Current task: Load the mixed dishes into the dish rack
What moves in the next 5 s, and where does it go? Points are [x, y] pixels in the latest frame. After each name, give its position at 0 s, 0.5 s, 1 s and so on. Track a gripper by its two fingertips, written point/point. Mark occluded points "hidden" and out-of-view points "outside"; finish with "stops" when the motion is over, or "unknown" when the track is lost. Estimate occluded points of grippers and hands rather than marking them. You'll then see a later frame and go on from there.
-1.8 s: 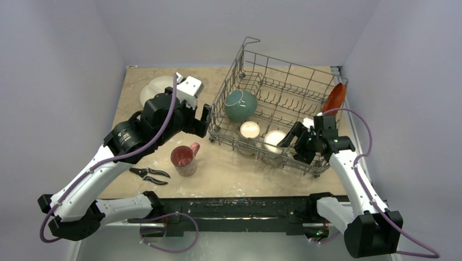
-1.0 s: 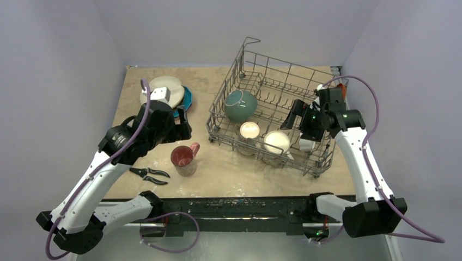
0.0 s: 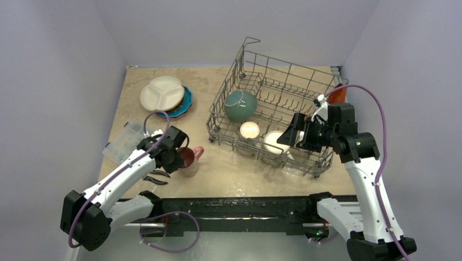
pink patterned mug: [188, 161] [180, 143] [184, 125] [204, 111] [214, 103] [211, 101] [235, 90] [263, 115] [289, 139] [300, 145] [302, 150]
left gripper: [185, 158]/[179, 165] [172, 146]/[167, 157] [172, 130]/[165, 145] [189, 112]/[180, 129] [198, 101]/[189, 117] [195, 97]/[188, 117] [195, 113]/[180, 136] [191, 117]/[177, 140] [188, 120]/[175, 143] stops
right gripper: [278, 141]/[299, 148] [274, 140]/[295, 146] [264, 130]/[279, 139] [238, 111]/[244, 129] [211, 105]/[222, 126] [209, 113]/[219, 123] [228, 107]/[235, 114] [257, 124]/[263, 132] [285, 141]/[290, 148] [295, 147]/[301, 154] [296, 154]/[306, 163]

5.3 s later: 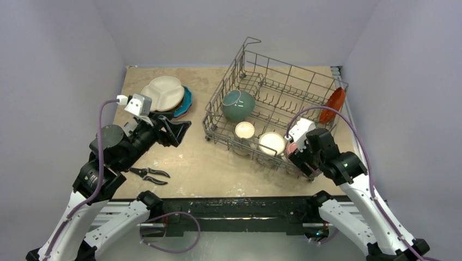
pink patterned mug: [300, 154] [300, 161] [300, 161] [300, 161] [300, 161] [300, 161] [303, 162] [310, 164] stops
green bowl: [238, 106] [238, 106] [238, 106] [238, 106] [238, 106] [238, 106] [239, 108] [241, 113] stops
small grey cup with pale base: [243, 137] [243, 137] [243, 137] [243, 137] [243, 137] [243, 137] [245, 139] [250, 144] stops
large cream mug: [271, 149] [271, 149] [271, 149] [271, 149] [271, 149] [271, 149] [273, 150] [279, 154] stops
left gripper: [191, 122]/[177, 146] [192, 123]/[177, 146] [201, 110]/[193, 135] [210, 96]/[208, 123] [216, 85]/[220, 113] [208, 80]/[213, 110] [217, 76]/[218, 103] [216, 83]/[219, 111] [175, 72]/[187, 97] [150, 82]/[150, 105] [148, 94]/[138, 116]
right gripper: [291, 156]/[307, 173] [295, 153]/[312, 152] [285, 145]/[304, 146] [275, 137]/[297, 140] [266, 130]/[289, 135] [260, 131]/[282, 133] [254, 118]/[276, 120] [248, 112]/[269, 112] [243, 103]/[263, 101] [250, 99]/[269, 98] [260, 96]/[279, 96]

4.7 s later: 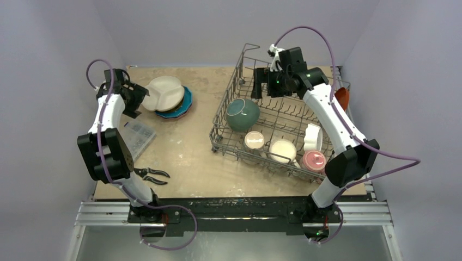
cream divided plate: [162, 93] [162, 93] [162, 93] [162, 92] [162, 92] [164, 94] [164, 88] [181, 75] [213, 86] [220, 102] [220, 109]
left gripper: [148, 92]/[138, 116] [147, 95]/[137, 116] [147, 97]/[139, 114] [147, 99]/[142, 111] [147, 101]/[144, 107] [148, 103]/[146, 108] [147, 96]/[144, 103] [162, 82]/[158, 88] [190, 87]/[184, 92] [196, 102]/[191, 106] [196, 109]/[190, 114]
right gripper: [254, 98]/[273, 97] [265, 95]/[285, 96] [268, 94]/[288, 96] [267, 94]/[288, 95] [267, 93]/[287, 95] [267, 93]/[287, 94] [264, 96]/[284, 98] [260, 103]/[280, 102] [266, 110]/[288, 111] [242, 128]/[259, 143] [228, 118]/[229, 149]

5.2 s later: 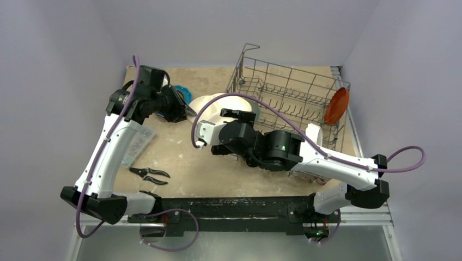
cream divided plate: [220, 111] [221, 112] [223, 112] [239, 103] [268, 90] [281, 82] [276, 81] [269, 81] [266, 82] [269, 83] [271, 88]
left gripper: [196, 112]/[190, 117] [198, 111]/[190, 116] [200, 110]/[191, 114] [206, 92]/[179, 78] [202, 90]/[168, 64] [196, 97]/[161, 71] [197, 101]/[164, 73] [201, 96]/[172, 67] stops
right gripper: [222, 112]/[214, 150] [223, 118]/[217, 142] [225, 123]/[220, 133] [239, 112]/[234, 121] [265, 98]/[266, 104] [277, 81]/[284, 86] [274, 68]/[283, 74] [270, 66]/[279, 72] [265, 68]/[275, 74] [267, 69]/[276, 75] [269, 73]/[279, 79]

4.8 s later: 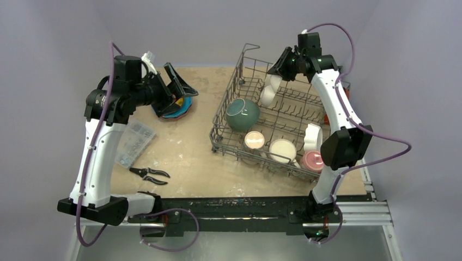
cream divided plate: [271, 87] [271, 90] [272, 93] [273, 95] [275, 95] [279, 97] [279, 94] [280, 91] [281, 88] [281, 85] [282, 82]
left gripper: [198, 94]/[168, 65] [199, 96]/[170, 67] [200, 97]/[171, 67] [200, 96]/[172, 67] [202, 95]/[174, 66] [203, 97]/[176, 67] [203, 100]/[176, 70] [204, 102]/[177, 73] [204, 105]/[178, 76] [205, 108]/[179, 78] [205, 111]/[180, 81]
right gripper: [269, 72]/[279, 78] [269, 76]/[279, 81] [270, 75]/[283, 82] [274, 71]/[289, 80] [272, 68]/[288, 76] [269, 71]/[285, 79] [269, 70]/[285, 78] [270, 70]/[284, 76] [270, 69]/[284, 75] stops

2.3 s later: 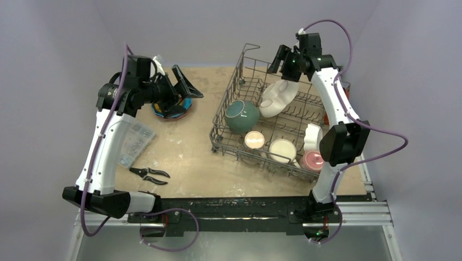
cream divided plate: [279, 98] [279, 95] [280, 92] [280, 89] [281, 86] [281, 83] [282, 80] [283, 77] [283, 75] [284, 72] [284, 69]
left gripper: [203, 96]/[175, 66] [203, 99]/[176, 69] [204, 101]/[177, 72] [204, 104]/[178, 75] [205, 107]/[179, 77] [205, 110]/[179, 80] [205, 112]/[180, 83] [206, 115]/[181, 85] [206, 118]/[182, 88] [207, 120]/[182, 91] [207, 123]/[183, 94]
right gripper: [269, 71]/[285, 79] [269, 71]/[285, 78] [270, 70]/[284, 77] [270, 69]/[284, 76] [271, 68]/[283, 74] [271, 68]/[283, 73] [272, 67]/[283, 72] [272, 66]/[282, 70] [273, 65]/[282, 69] stops

